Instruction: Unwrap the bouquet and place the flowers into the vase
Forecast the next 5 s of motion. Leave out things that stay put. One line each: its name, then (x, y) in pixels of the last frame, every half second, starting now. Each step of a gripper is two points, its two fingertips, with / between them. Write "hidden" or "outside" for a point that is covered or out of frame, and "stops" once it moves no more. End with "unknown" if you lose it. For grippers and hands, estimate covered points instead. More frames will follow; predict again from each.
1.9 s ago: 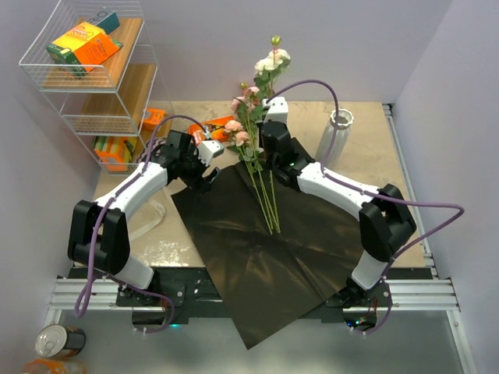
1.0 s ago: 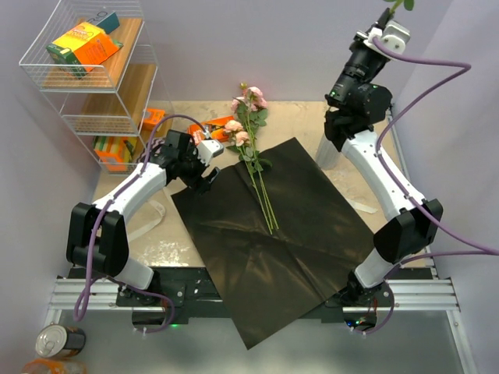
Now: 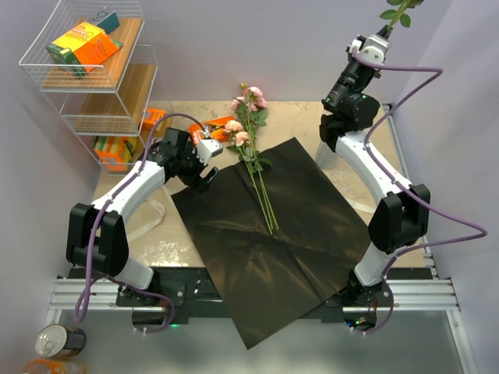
white rose stem: (389, 33) (398, 50) (407, 68) (409, 71) (411, 74) stops
peach rose stem: (249, 167) (249, 167) (249, 167) (249, 167) (249, 167) (249, 167) (249, 165) (249, 165) (249, 168) (247, 177) (242, 185)
robot's right gripper: (390, 26)/(390, 26) (368, 54)/(380, 60) (326, 83)/(341, 85) (265, 117)/(270, 115) (244, 159)/(252, 154) (238, 169)/(246, 164) (238, 161)/(246, 156) (239, 155)/(247, 151) (241, 162)/(248, 158) (229, 176)/(237, 171) (226, 178)/(240, 169)

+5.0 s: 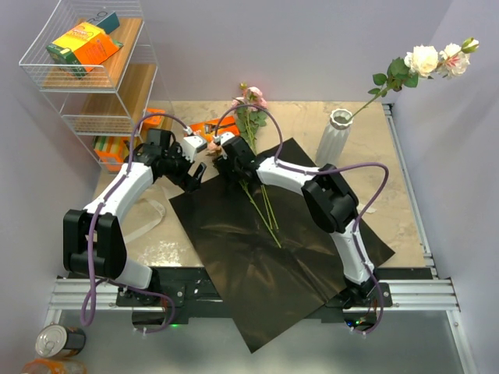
peach rose stem: (242, 185) (242, 185) (242, 185) (242, 185) (242, 185) (242, 185) (241, 185) (238, 180) (277, 82) (331, 43) (360, 42)
robot's right gripper: (225, 178)/(239, 170) (228, 159)/(243, 150) (245, 187)/(259, 178) (241, 197)/(252, 188) (239, 195)/(252, 186) (232, 185)/(244, 177) (234, 186)/(242, 181) (234, 180)/(235, 179) (246, 94)/(246, 94) (337, 6)/(337, 6) (367, 24)/(367, 24)

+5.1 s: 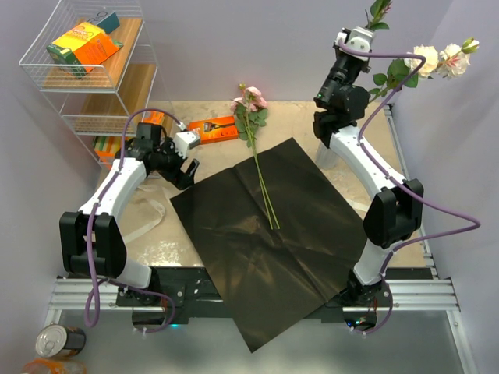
peach rose stem: (366, 43) (369, 46) (375, 48) (372, 47) (367, 46) (365, 45) (361, 50) (349, 73) (359, 94) stops
robot's right gripper: (373, 23)/(374, 23) (374, 31)/(374, 31) (379, 35)/(379, 36) (379, 31)/(379, 32) (373, 29)/(373, 29) (374, 22)/(375, 22) (363, 39)/(363, 39) (343, 80)/(359, 87) (319, 92)/(348, 102) (246, 101)/(270, 94) (242, 147)/(250, 143)

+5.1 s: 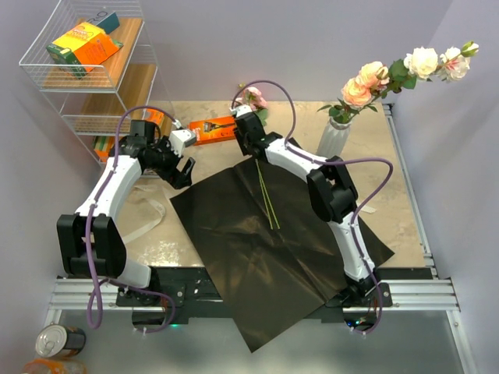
pink rose stem: (253, 144) (251, 145) (250, 146) (251, 146) (251, 146) (251, 146) (251, 146) (251, 146) (251, 146) (249, 145) (265, 116)
robot's right gripper: (247, 146)/(255, 143) (255, 142)/(262, 139) (251, 147)/(259, 144) (247, 139)/(256, 136) (246, 149)/(252, 146) (245, 151)/(251, 148) (246, 150)/(252, 148) (248, 152)/(254, 149) (246, 153)/(251, 151) (244, 151)/(247, 150) (244, 135)/(245, 135)

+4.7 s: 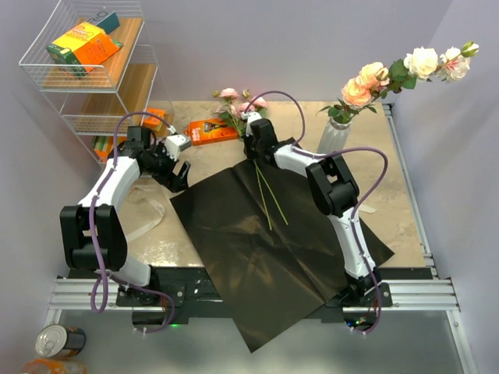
peach rose stem: (356, 94) (356, 94) (356, 94) (356, 95) (357, 95) (358, 96) (357, 95) (360, 96) (365, 98) stops
pink rose stem: (247, 144) (278, 97) (309, 49) (334, 19) (350, 17) (366, 16) (356, 32) (342, 58) (338, 79) (331, 83) (326, 83)
robot's right gripper: (246, 151)/(246, 151) (241, 108)/(241, 107) (300, 22)/(301, 22) (341, 16)/(342, 17) (360, 4)/(361, 5) outside (350, 27)/(351, 28) (347, 61)/(352, 63) (334, 87)/(358, 93) (287, 126)/(313, 125) (260, 165)/(283, 159)

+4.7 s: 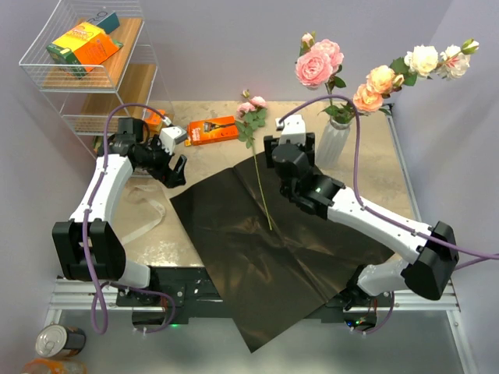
pink rose stem: (326, 83) (325, 83) (325, 83) (324, 83) (324, 83) (324, 83) (324, 83) (352, 89) (324, 92) (319, 76) (317, 77)
pink rose stem: (254, 148) (254, 148) (254, 148) (254, 148) (254, 148) (254, 150) (248, 123) (252, 66) (316, 33) (401, 23) (371, 23)
robot's right gripper: (276, 147)/(301, 144) (246, 173)/(267, 165) (242, 150)/(256, 145) (252, 148)/(262, 145) (250, 148)/(257, 146) (253, 148)/(253, 148) (245, 121)/(245, 121) (256, 63)/(257, 63) (333, 15)/(334, 15) (395, 12)/(395, 12) (372, 15)/(373, 15)

